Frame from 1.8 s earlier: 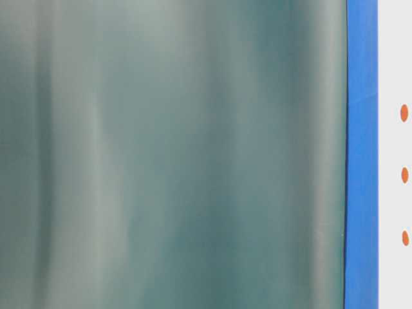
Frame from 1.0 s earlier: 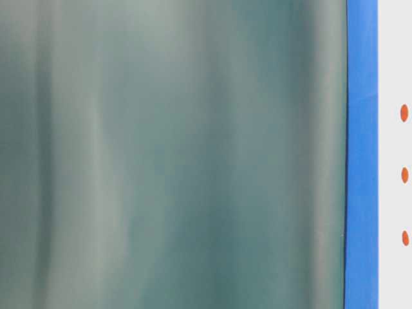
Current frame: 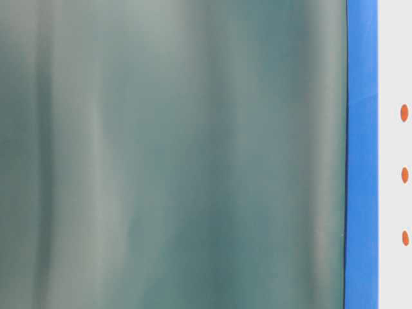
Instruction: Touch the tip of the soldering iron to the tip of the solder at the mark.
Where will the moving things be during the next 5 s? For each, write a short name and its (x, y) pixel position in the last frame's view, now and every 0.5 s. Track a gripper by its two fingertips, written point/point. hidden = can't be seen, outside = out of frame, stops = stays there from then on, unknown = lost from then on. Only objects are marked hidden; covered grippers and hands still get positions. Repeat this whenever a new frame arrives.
red-handled soldering iron: hidden hidden hidden hidden hidden hidden (363, 49) (350, 60) (347, 63) (345, 64) (344, 85)
yellow solder wire: hidden hidden hidden hidden hidden hidden (367, 267) (365, 267) (376, 273) (408, 278) (410, 278)
robot's right gripper: outside outside outside outside outside outside (342, 47)/(341, 47) (339, 47)/(337, 48) (335, 51)/(333, 51) (333, 53)/(331, 53) (333, 73)/(331, 73)

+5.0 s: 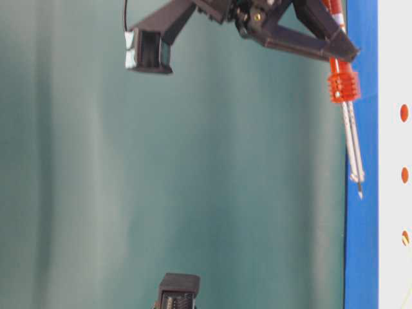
red-handled soldering iron: (344, 86) (360, 126) (371, 131) (372, 132) (373, 133) (374, 134) (375, 134) (376, 134) (376, 134) (376, 134) (356, 100)
yellow solder wire: (410, 278) (411, 278) (411, 278) (411, 278) (411, 278) (411, 278) (411, 278) (411, 278) (379, 282) (358, 294) (359, 294)
robot's right gripper: (334, 74)/(332, 74) (346, 120)/(343, 118) (355, 127)/(352, 125) (360, 126)/(357, 124) (359, 127)/(356, 125) (358, 129)/(355, 127) (359, 129)/(356, 127) (360, 129)/(357, 127) (361, 129)/(358, 127) (361, 129)/(358, 127) (333, 95)/(330, 94)

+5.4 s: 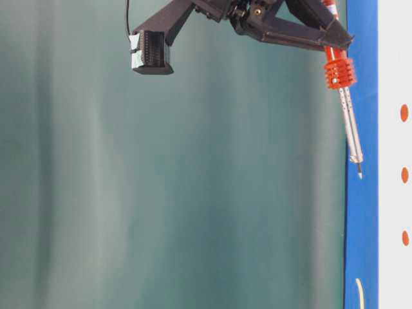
red-handled soldering iron: (340, 71) (341, 70) (342, 70) (347, 68) (362, 66) (377, 67) (380, 72) stops
yellow solder wire: (361, 294) (376, 273) (391, 251) (403, 239) (406, 241) stops
robot's left gripper: outside outside (353, 264)/(356, 266) (366, 257)/(369, 258) (371, 258)/(374, 259) stops
robot's right gripper: (328, 62)/(326, 63) (328, 62)/(325, 62) (330, 61)/(327, 61) (332, 60)/(330, 60) (360, 56)/(357, 57) (365, 60)/(362, 60) (367, 65)/(363, 65) stops

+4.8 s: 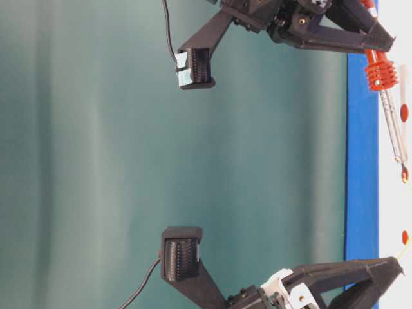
red-handled soldering iron: (380, 72) (380, 72) (380, 72) (359, 60) (339, 13) (338, 3) (342, 3) (354, 4) (377, 12) (382, 13) (382, 12)
yellow solder wire: (408, 243) (407, 243) (350, 257) (348, 257) (348, 252) (355, 222) (384, 195) (392, 190) stops
robot's left gripper: (372, 259)/(375, 260) (371, 258)/(374, 260) (310, 297)/(313, 299) (308, 300)/(310, 302) (309, 300)/(311, 303) (316, 254)/(318, 256) (366, 195)/(370, 195) (370, 191)/(373, 191) (367, 190)/(370, 191) stops
robot's right gripper: (367, 65)/(363, 65) (367, 65)/(363, 65) (367, 65)/(363, 65) (342, 53)/(339, 53) outside outside outside outside (368, 6)/(365, 7) stops

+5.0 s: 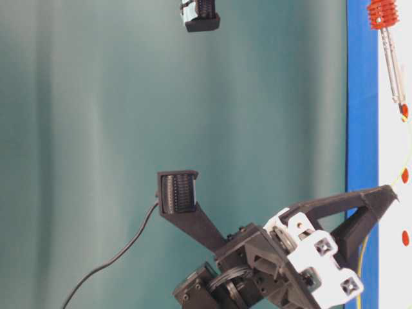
red-handled soldering iron: (382, 12) (382, 12) (382, 12) (382, 12) (382, 12) (382, 12) (362, 11) (341, 10) (314, 8) (283, 7) (355, 13)
yellow solder wire: (389, 189) (389, 189) (389, 189) (389, 189) (389, 189) (388, 189) (357, 212) (327, 234) (323, 248) (333, 257) hidden
robot's left gripper: (365, 189)/(368, 189) (364, 189)/(367, 189) (364, 189)/(367, 189) (365, 189)/(368, 189) (364, 188)/(367, 189) (365, 189)/(368, 189) (295, 239)/(297, 240) (282, 278)/(283, 280) (269, 299)/(270, 302) outside outside
robot's right gripper: (370, 4)/(367, 5) (370, 4)/(367, 5) (370, 4)/(367, 5) (370, 4)/(367, 5) (370, 4)/(367, 5) (370, 4)/(367, 5) (370, 4)/(366, 5) (353, 7)/(350, 8) outside outside outside

